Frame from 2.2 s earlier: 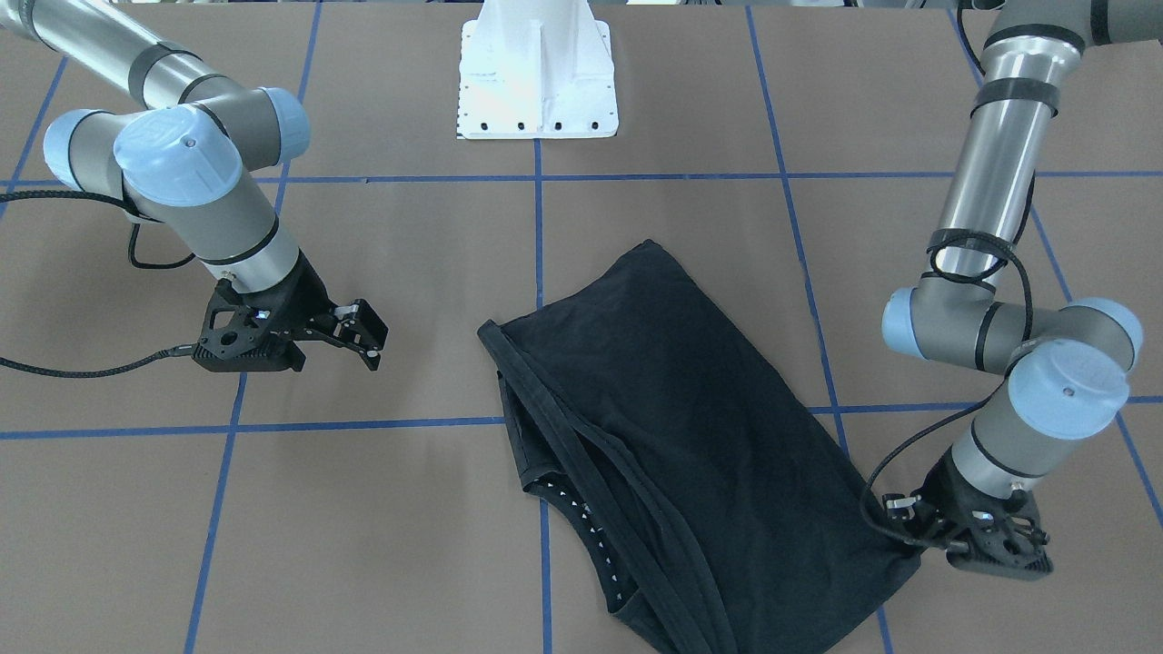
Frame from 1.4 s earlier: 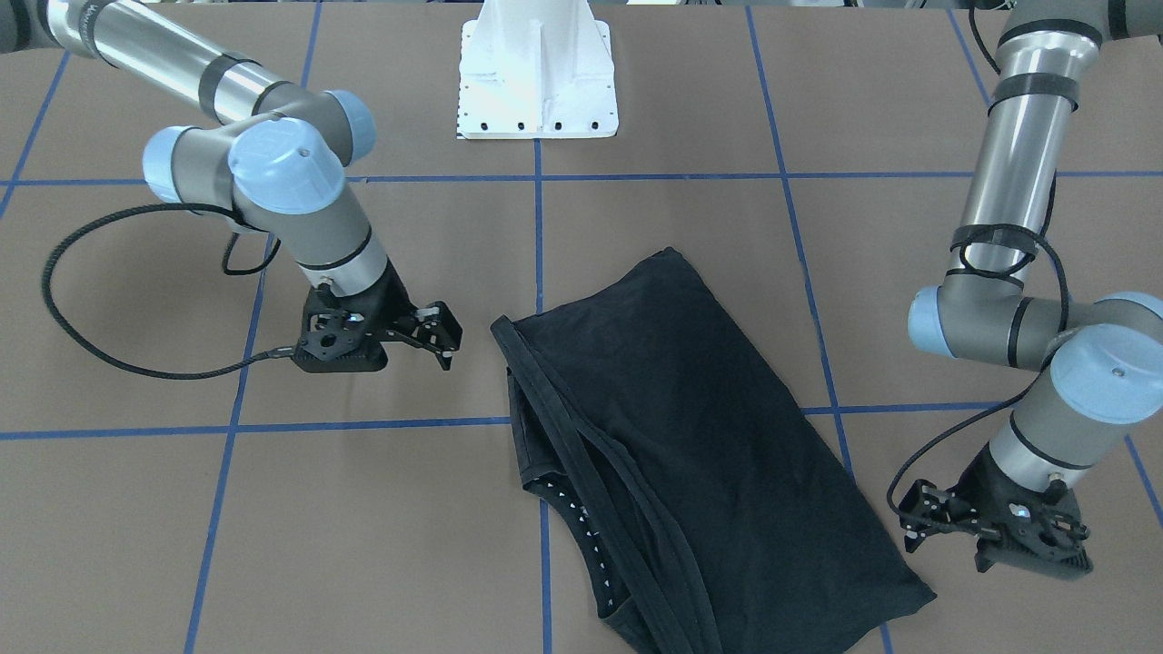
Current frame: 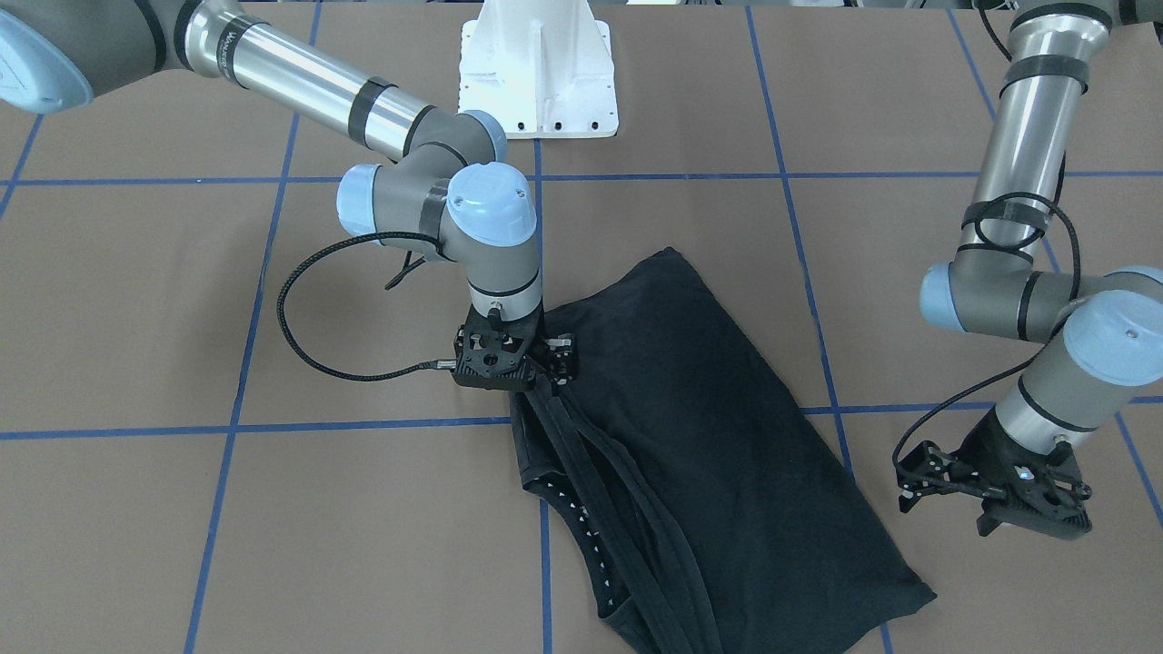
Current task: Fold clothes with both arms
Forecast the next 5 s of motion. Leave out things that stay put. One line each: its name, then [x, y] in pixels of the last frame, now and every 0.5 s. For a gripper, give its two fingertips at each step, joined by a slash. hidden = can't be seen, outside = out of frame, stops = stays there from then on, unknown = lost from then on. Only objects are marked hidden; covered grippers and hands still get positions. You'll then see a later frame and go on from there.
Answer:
black T-shirt: [703, 476] [703, 476] [703, 476] [703, 476] [698, 471] [685, 461] [669, 445] [648, 425] [627, 405] [618, 396] [618, 396]
robot's right gripper: [554, 391]/[492, 385] [547, 394]/[493, 389] [539, 393]/[507, 390] [537, 391]/[511, 389] [529, 388]/[526, 388] [534, 358]/[532, 358] [507, 290]/[505, 290] [495, 251]/[494, 251] [501, 247]/[493, 247] [518, 260]/[471, 262] [555, 320]/[491, 320]

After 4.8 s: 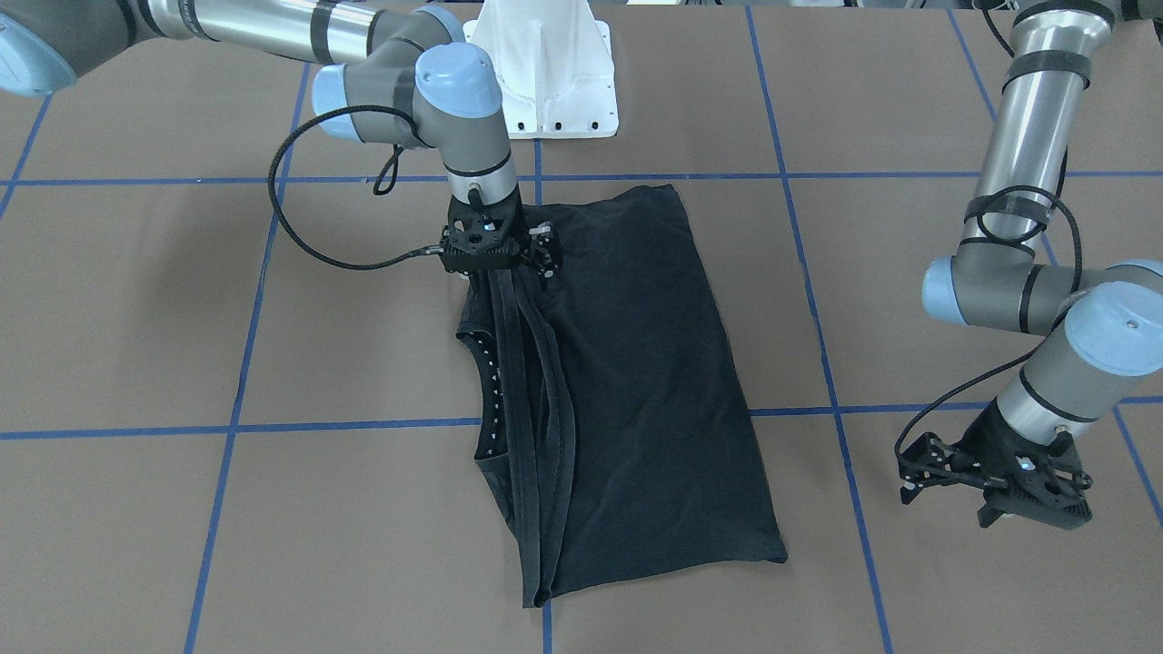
robot's right gripper: [543, 289]/[481, 291] [555, 338]/[490, 336] [585, 364]/[523, 357] [563, 356]/[506, 354] [548, 354]/[492, 353] [519, 354]/[460, 356] [453, 341]/[391, 345] [482, 323]/[419, 328] [524, 290]/[465, 290] [534, 285]/[479, 283] [520, 282]/[466, 278]

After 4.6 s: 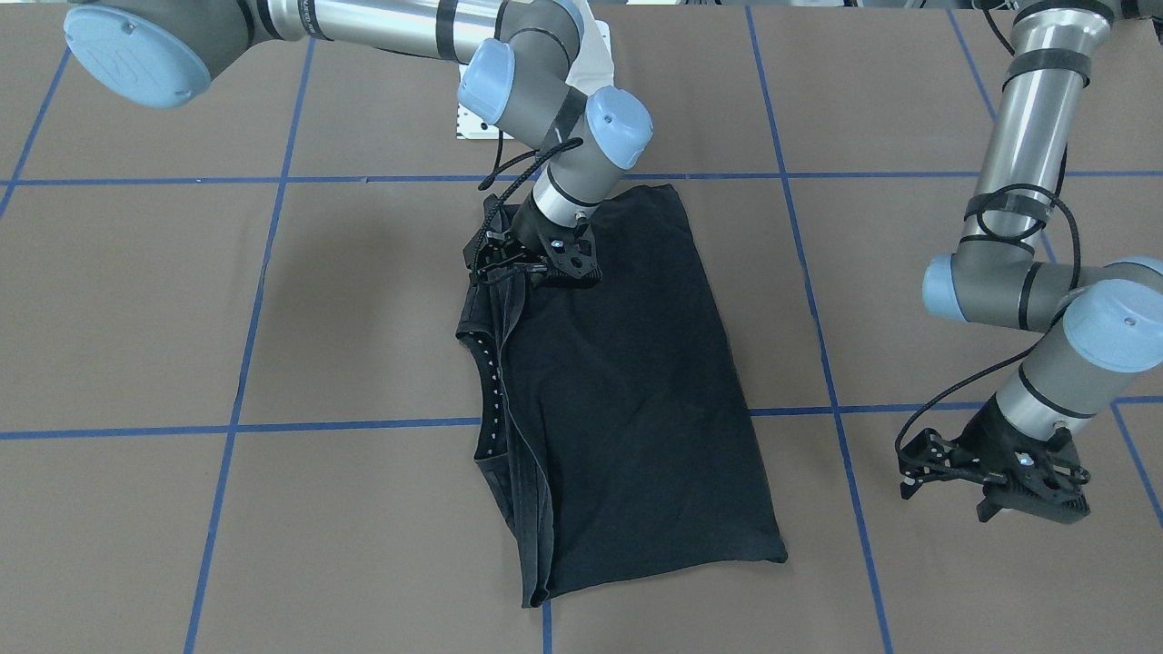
robot's left gripper: [975, 516]/[904, 494] [974, 516]/[903, 494] [974, 516]/[903, 494] [974, 516]/[903, 494] [974, 516]/[903, 494] [974, 516]/[903, 494] [973, 516]/[902, 494] [972, 516]/[901, 494] [971, 516]/[900, 494] [962, 513]/[892, 493] [881, 432]/[821, 420]
robot's right gripper: [529, 285]/[474, 282] [515, 281]/[461, 277] [494, 288]/[439, 285] [455, 283]/[398, 281] [473, 280]/[413, 279] [525, 353]/[459, 357] [557, 432]/[489, 438] [534, 456]/[467, 464] [491, 456]/[425, 466] [489, 427]/[419, 436] [443, 351]/[372, 356]

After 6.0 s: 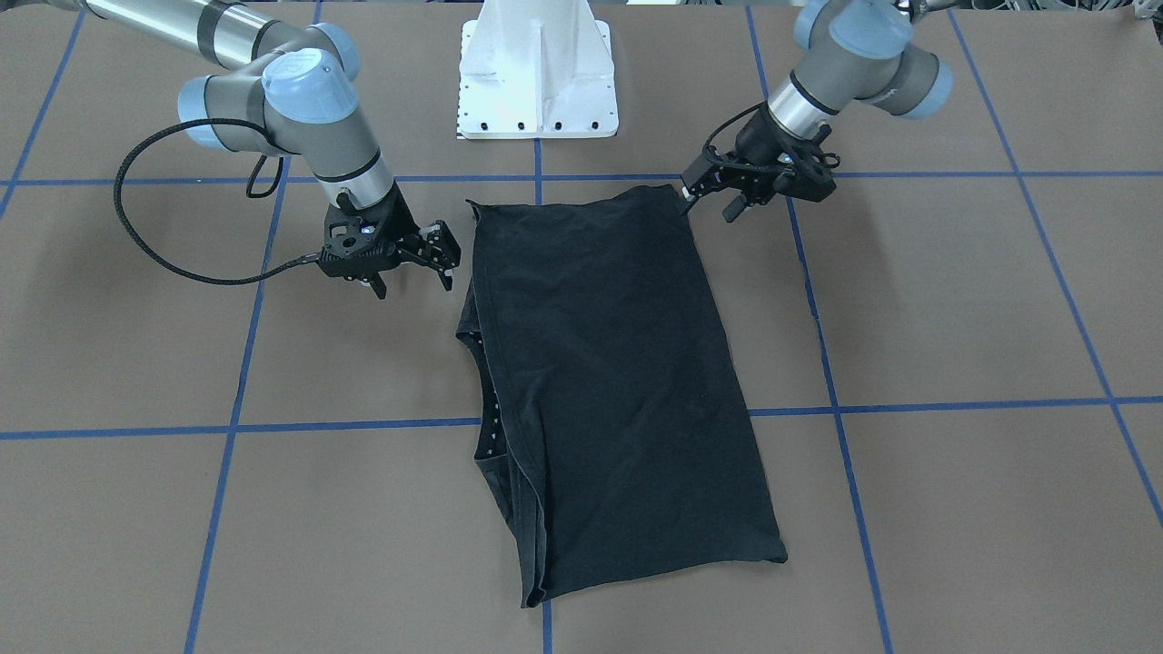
black T-shirt: [616, 394] [616, 394] [616, 394] [616, 394] [616, 394] [616, 394] [616, 394] [616, 394] [616, 393] [605, 375] [584, 341]
robot's left gripper: [721, 220]/[678, 212] [688, 201]/[652, 202] [674, 206]/[650, 208] [657, 205]/[649, 205] [653, 203]/[652, 203] [653, 203]/[652, 203] [652, 203]/[651, 203] [652, 203]/[651, 203] [653, 203]/[652, 203] [650, 194]/[649, 194] [636, 139]/[635, 139]
robot's right gripper: [447, 288]/[387, 296] [453, 283]/[392, 288] [454, 281]/[393, 286] [454, 281]/[394, 286] [477, 272]/[419, 273] [509, 279]/[454, 277] [503, 293]/[455, 291] [495, 298]/[464, 297] [483, 295]/[481, 295] [489, 267]/[487, 267] [472, 195]/[470, 195]

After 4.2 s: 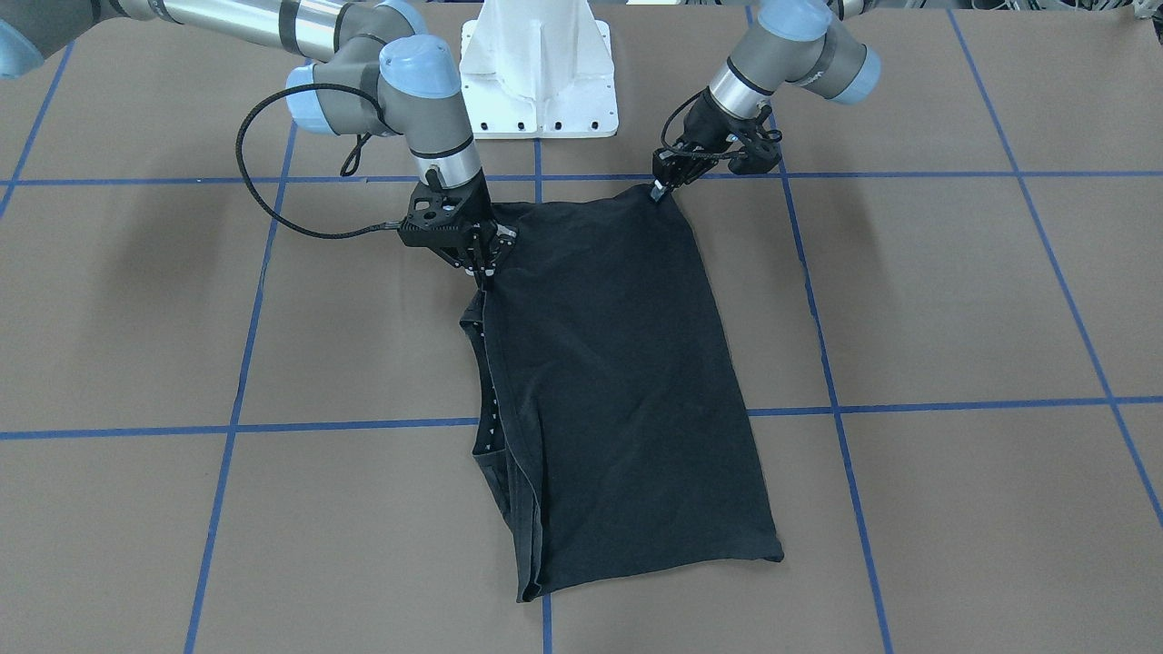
black T-shirt: [616, 392] [595, 359] [575, 326] [560, 309] [560, 337] [559, 359] [558, 379] [561, 395] [564, 412] [568, 428] [569, 432]
robot's left gripper: [653, 202]/[652, 202] [642, 173]/[641, 173] [636, 122]/[635, 122] [632, 150]/[631, 150] [620, 211]/[619, 211] [653, 267]/[652, 267] [659, 342]/[658, 342] [674, 413]/[672, 413] [681, 468]/[679, 468] [680, 514]/[671, 516] [705, 496]/[632, 503]
robot's right gripper: [487, 288]/[485, 288] [482, 234]/[480, 235] [468, 179]/[466, 179] [463, 206]/[461, 206] [477, 257]/[475, 257] [462, 291]/[460, 291] [461, 339]/[459, 339] [463, 371]/[461, 371] [462, 381]/[460, 381] [475, 383]/[446, 379] [510, 373]/[445, 367]

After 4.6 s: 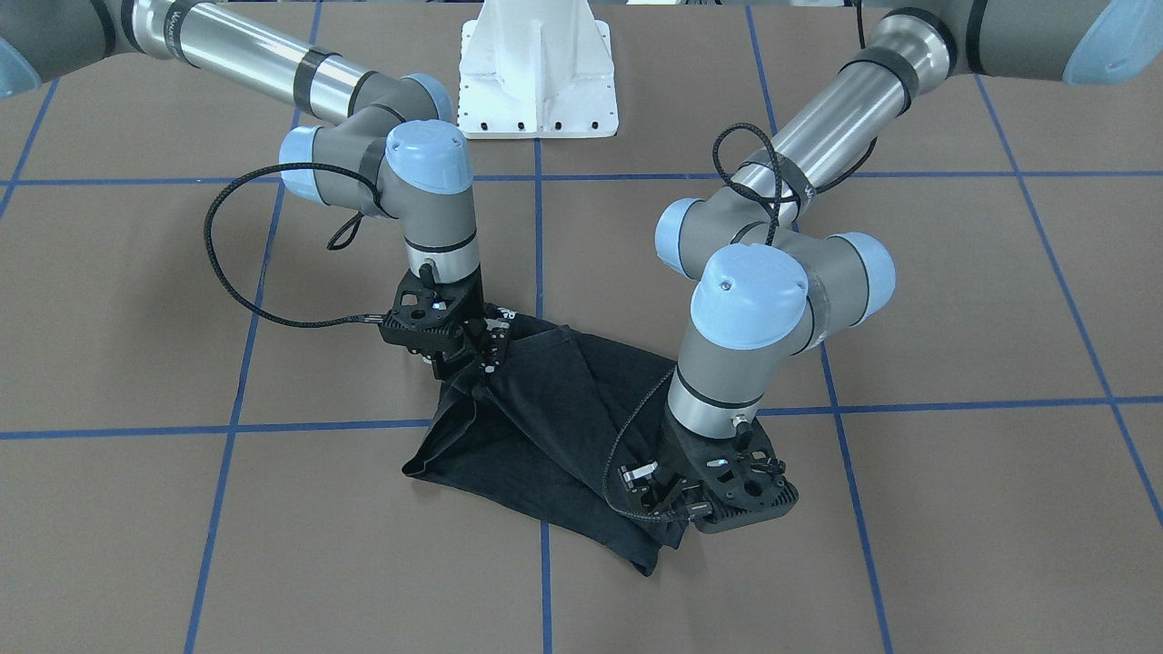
robot's left gripper: [686, 514]/[652, 522] [725, 487]/[649, 486] [818, 464]/[745, 447] [845, 457]/[774, 437] stops
robot's right gripper: [482, 383]/[445, 377] [521, 369]/[454, 362] [569, 333]/[502, 325] [595, 346]/[536, 337] [582, 347]/[540, 343] [567, 347]/[546, 346] [550, 365]/[548, 365] [489, 430]/[486, 430] [426, 488]/[422, 489] [437, 505]/[375, 515] [491, 475]/[420, 490]

